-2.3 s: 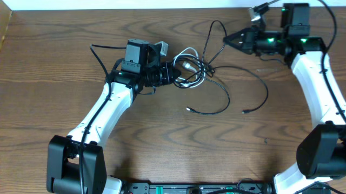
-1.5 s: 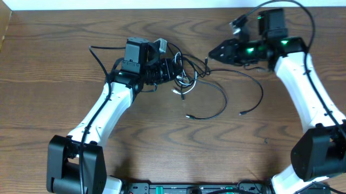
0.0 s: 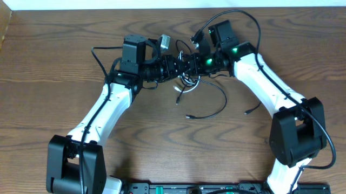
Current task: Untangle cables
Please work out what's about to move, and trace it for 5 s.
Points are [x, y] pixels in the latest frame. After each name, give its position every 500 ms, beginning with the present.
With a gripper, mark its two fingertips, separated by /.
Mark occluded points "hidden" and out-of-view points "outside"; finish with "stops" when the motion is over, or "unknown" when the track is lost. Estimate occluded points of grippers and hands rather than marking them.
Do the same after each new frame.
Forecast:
white cable: [187, 77] [185, 80] [186, 82] [190, 80] [199, 81] [209, 82] [214, 83] stops
black cable: [200, 88] [200, 90] [201, 91] [202, 92] [203, 90] [205, 88] [207, 87] [208, 89] [210, 90] stops
long black cable: [216, 75] [214, 70] [213, 66] [214, 64] [219, 64] [224, 63] [226, 63] [223, 64] [220, 66] stops
robot's left gripper: [189, 66]/[190, 66] [189, 76]/[189, 76] [183, 83]/[185, 82] [186, 92]/[190, 90] [183, 97]/[187, 95] [176, 94]/[181, 93] stops
robot's right gripper: [180, 70]/[183, 71] [187, 62]/[187, 62] [194, 53]/[194, 53] [191, 50]/[191, 50] [197, 50]/[197, 50] [220, 64]/[220, 64] [246, 55]/[246, 55] [211, 53]/[211, 53] [204, 55]/[204, 55] [190, 56]/[190, 56] [194, 42]/[194, 42]

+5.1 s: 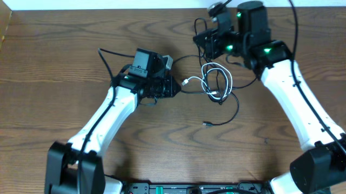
white cable: [215, 81] [228, 82] [241, 83] [246, 84] [246, 84] [246, 84] [246, 84] [245, 84] [244, 86] [222, 79] [204, 76]
black cable: [211, 91] [223, 88] [236, 86] [240, 86] [239, 87] [239, 88] [238, 88] [237, 89] [236, 90] [217, 84] [202, 85]
long black cable: [219, 64] [230, 60] [242, 57] [232, 59] [220, 61] [216, 60] [212, 59] [212, 59] [213, 59] [207, 58] [199, 58]
robot's left gripper: [177, 89]/[181, 88] [176, 73]/[182, 74] [173, 72]/[181, 73] [171, 72]/[180, 73] [171, 71]/[182, 72] [211, 65]/[225, 68] [232, 61]/[246, 70] [228, 67]/[238, 73] [226, 74]/[230, 76] [214, 77]/[215, 78] [200, 56]/[201, 56]
robot's right gripper: [196, 38]/[196, 38] [271, 1]/[271, 1] [258, 16]/[258, 16] [186, 46]/[198, 45] [225, 45]/[246, 49] [253, 48]/[275, 57] [264, 49]/[287, 59] [263, 51]/[285, 61] [257, 52]/[281, 60] [254, 52]/[278, 60] [229, 51]/[247, 51]

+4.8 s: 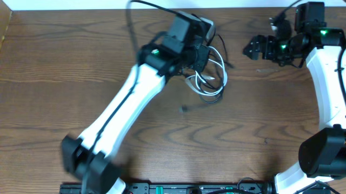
white cable: [209, 75] [197, 78] [202, 73] [220, 77] [221, 80] [220, 80] [219, 80] [218, 80] [213, 64] [216, 65] [218, 66]
black cable: [205, 81] [197, 92] [198, 86] [216, 73] [217, 77] [217, 77] [217, 77] [217, 77] [213, 76] stops
long black cable: [203, 57] [195, 59] [194, 58] [187, 58] [189, 59] [189, 59] [189, 59] [189, 58] [184, 58] [187, 61] [189, 64]
robot's left gripper: [204, 53]/[205, 53] [189, 53]/[190, 53] [195, 47]/[196, 47] [155, 27]/[155, 26] [144, 39]/[145, 39] [156, 47]/[156, 47] [159, 47]/[159, 46] [159, 48]/[159, 48] [159, 48]/[160, 48] [183, 55]/[192, 58] [203, 43]/[211, 47]
robot's right gripper: [241, 51]/[263, 54] [217, 57]/[231, 52] [203, 64]/[226, 64] [229, 63]/[249, 68] [221, 71]/[233, 72] [227, 85]/[239, 87] [226, 81]/[231, 82] [226, 84]/[226, 84] [216, 52]/[216, 52] [223, 35]/[223, 35] [222, 35]/[222, 35]

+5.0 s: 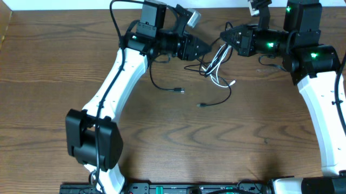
white cable: [218, 66] [218, 67] [222, 68] [210, 65] [184, 52] [181, 52] [179, 60] [178, 62] [178, 64] stops
black cable: [214, 75] [214, 75] [215, 77] [208, 69] [187, 61] [181, 63] [180, 73] [180, 74] [179, 75] stops
long black cable: [189, 64] [190, 64] [195, 65] [192, 59] [170, 57] [157, 63] [152, 72] stops
robot's left gripper: [203, 43]/[211, 47] [217, 42]/[224, 45] [227, 58]/[233, 59] [210, 53]/[211, 53] [182, 35]/[182, 35] [179, 32]/[180, 32] [174, 44]/[174, 43] [173, 45]/[174, 44] [172, 48]/[173, 47] stops
robot's right gripper: [222, 35]/[222, 35] [222, 36]/[222, 36] [222, 36]/[222, 36] [247, 33]/[247, 33] [289, 46]/[289, 46] [211, 42]/[222, 38] [185, 49]/[196, 43] [180, 59]/[191, 54] [174, 63]/[185, 56] [169, 63]/[180, 57] [170, 63]/[180, 57]

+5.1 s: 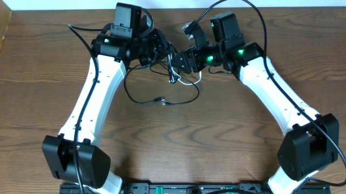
white cable: [177, 66] [181, 66] [186, 64] [189, 58] [162, 59] [142, 57] [178, 46] [176, 49] [177, 54] [183, 55] [205, 53]
black cable: [178, 77] [181, 77] [186, 75] [197, 65] [172, 66] [148, 66] [191, 59] [188, 71] [188, 75] [198, 70] [216, 72]
long black cable: [151, 74] [153, 73] [156, 71] [167, 67] [148, 69] [128, 67] [165, 57] [163, 58] [162, 61] [168, 60] [190, 65]
robot's left gripper: [172, 50]/[173, 49] [175, 50]/[176, 50] [181, 54]/[182, 53] [178, 61]/[178, 61] [137, 52]/[138, 52] [144, 31]/[145, 31] [172, 30]/[172, 30] [173, 32]/[174, 33] [183, 37]/[183, 37] [175, 39]/[176, 39] [157, 38]/[158, 38]
robot's right gripper: [170, 63]/[180, 57] [171, 58]/[178, 56] [185, 52]/[185, 52] [213, 47]/[213, 47] [257, 56]/[257, 56] [241, 51]/[247, 53] [209, 47]/[215, 42] [192, 51]/[196, 43] [180, 55]/[182, 49] [207, 51]/[207, 51] [239, 58]/[239, 58]

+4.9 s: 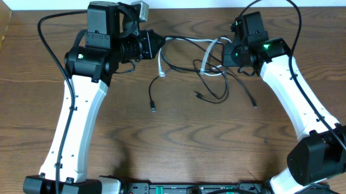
white cable: [197, 53] [234, 52] [195, 61] [195, 63] [195, 64] [192, 63] [178, 57] [156, 55] [169, 59] [182, 64] [187, 48]
black cable: [211, 73] [234, 68] [202, 75] [204, 77] [203, 78] [199, 76] [183, 70] [154, 70] [168, 71] [182, 72] [180, 68]
long black cable: [181, 64] [227, 72] [204, 72] [206, 75] [205, 77] [200, 74] [181, 70] [148, 75] [155, 77] [163, 80] [165, 74]
robot's left gripper: [161, 40]/[162, 40] [136, 39]/[137, 39] [155, 47]/[164, 46] [180, 46]/[191, 47] [183, 49]/[193, 50] [182, 49]/[183, 49] [159, 37]/[160, 37] [163, 35]/[164, 35] [176, 37]/[177, 37] [183, 41]/[184, 41] [188, 19]/[188, 20]
robot's right gripper: [230, 56]/[230, 56] [247, 55]/[247, 55] [209, 59]/[209, 59] [207, 62]/[207, 62] [204, 64]/[204, 64] [210, 61]/[210, 61] [234, 58]/[234, 58] [211, 50]/[221, 47] [189, 45]/[200, 40] [188, 41]/[199, 39] [192, 44]/[198, 44]

